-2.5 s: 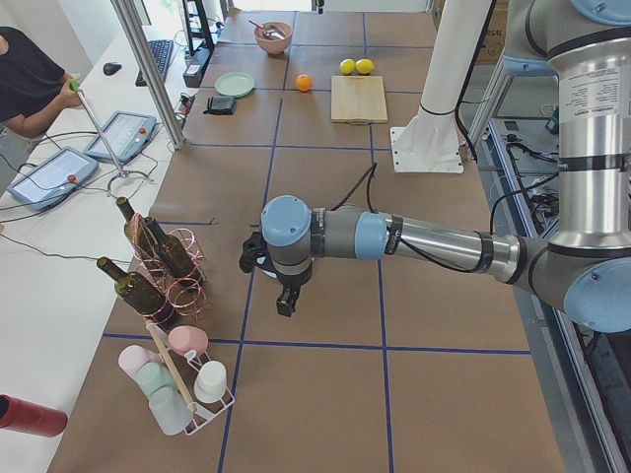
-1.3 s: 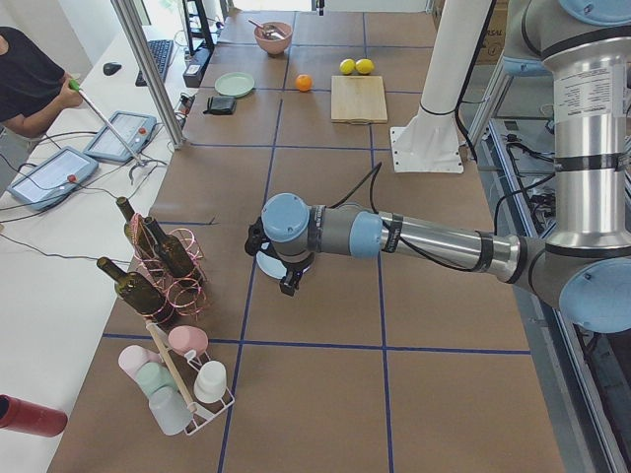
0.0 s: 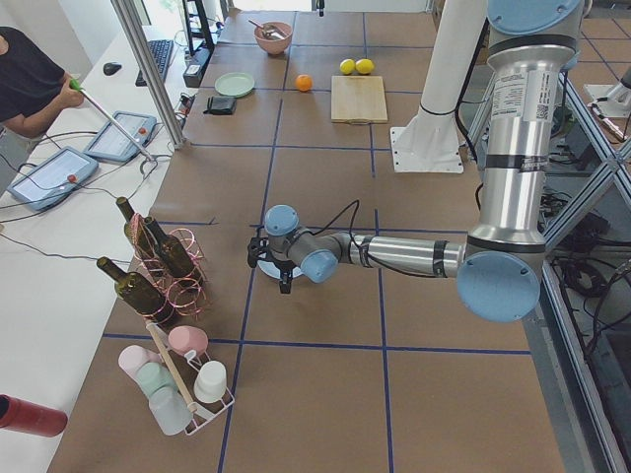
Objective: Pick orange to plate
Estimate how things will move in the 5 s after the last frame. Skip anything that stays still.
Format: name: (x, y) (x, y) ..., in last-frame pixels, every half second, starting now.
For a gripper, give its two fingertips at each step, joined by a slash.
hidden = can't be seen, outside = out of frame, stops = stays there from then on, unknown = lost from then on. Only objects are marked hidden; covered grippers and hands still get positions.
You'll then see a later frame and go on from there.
light blue plate: (284, 258) (287, 258) (291, 257) (301, 208) (313, 154) (322, 143) (321, 142) (316, 143) stops
robot's left gripper: (288, 290)/(291, 266) (291, 290)/(293, 269) (293, 280)/(293, 278) (291, 239)/(291, 238) (311, 171)/(311, 170) (327, 158)/(327, 157) (320, 158)/(320, 158) (319, 159)/(319, 158) (320, 159)/(316, 144) (321, 154)/(316, 136) (321, 154)/(316, 135)
robot's right gripper: (323, 14)/(320, 7) (323, 14)/(320, 7) (323, 14)/(320, 7) (322, 14)/(319, 6) (322, 14)/(318, 8) (322, 16)/(319, 10) (322, 17)/(318, 11) (322, 20)/(318, 15) (318, 38)/(316, 32) (309, 68)/(310, 59) (305, 78)/(306, 68)

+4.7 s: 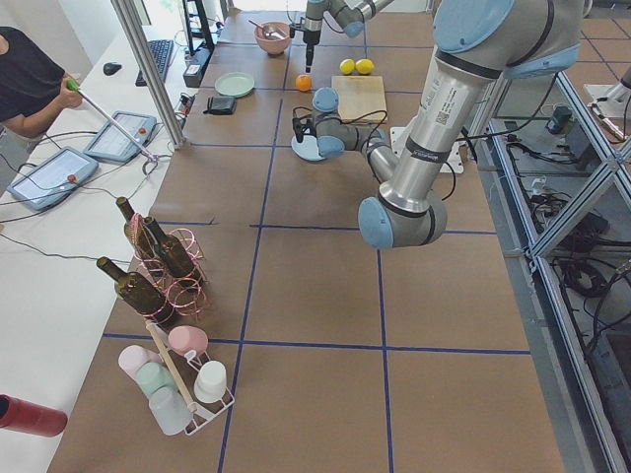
orange: (304, 83) (304, 83) (304, 83) (304, 87) (304, 92) (309, 109) (317, 132) (317, 136) stops
robot's left gripper: (321, 154)/(316, 135) (321, 154)/(316, 134) (323, 154)/(319, 134) (319, 158)/(316, 137) (307, 189)/(309, 167) (297, 221)/(305, 198) (297, 225)/(305, 201) (297, 226)/(305, 201) (297, 226)/(306, 202) (298, 228)/(306, 204) (295, 243)/(307, 219)
robot's right gripper: (307, 73)/(307, 64) (305, 81)/(305, 70) (304, 86)/(304, 75) (303, 87)/(304, 78) (301, 94)/(304, 88) (310, 122)/(315, 116) (312, 139)/(317, 132) (313, 141)/(318, 134) (313, 141)/(318, 132) (314, 131)/(320, 122) (316, 100)/(322, 93)

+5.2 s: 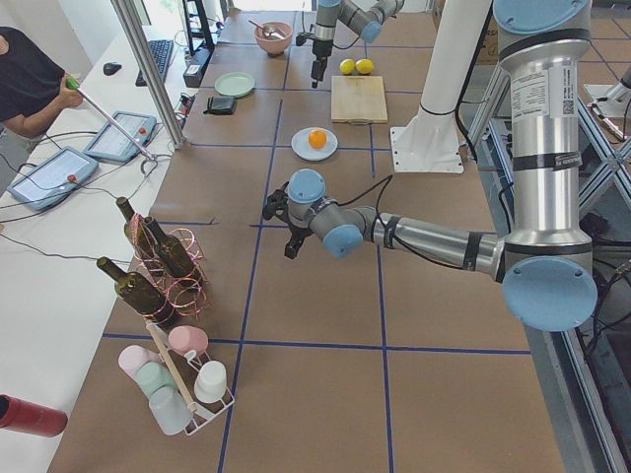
robot's left gripper: (294, 255)/(308, 231) (284, 290)/(302, 264) (275, 303)/(291, 273) (294, 323)/(306, 290) (300, 335)/(314, 301) (294, 318)/(308, 286) (296, 325)/(307, 292) (297, 329)/(308, 296) (298, 330)/(308, 296) (296, 330)/(304, 295) (291, 328)/(299, 294)
robot's right gripper: (314, 86)/(320, 79) (312, 50)/(313, 42) (315, 17)/(313, 8) (323, 1)/outside outside stops

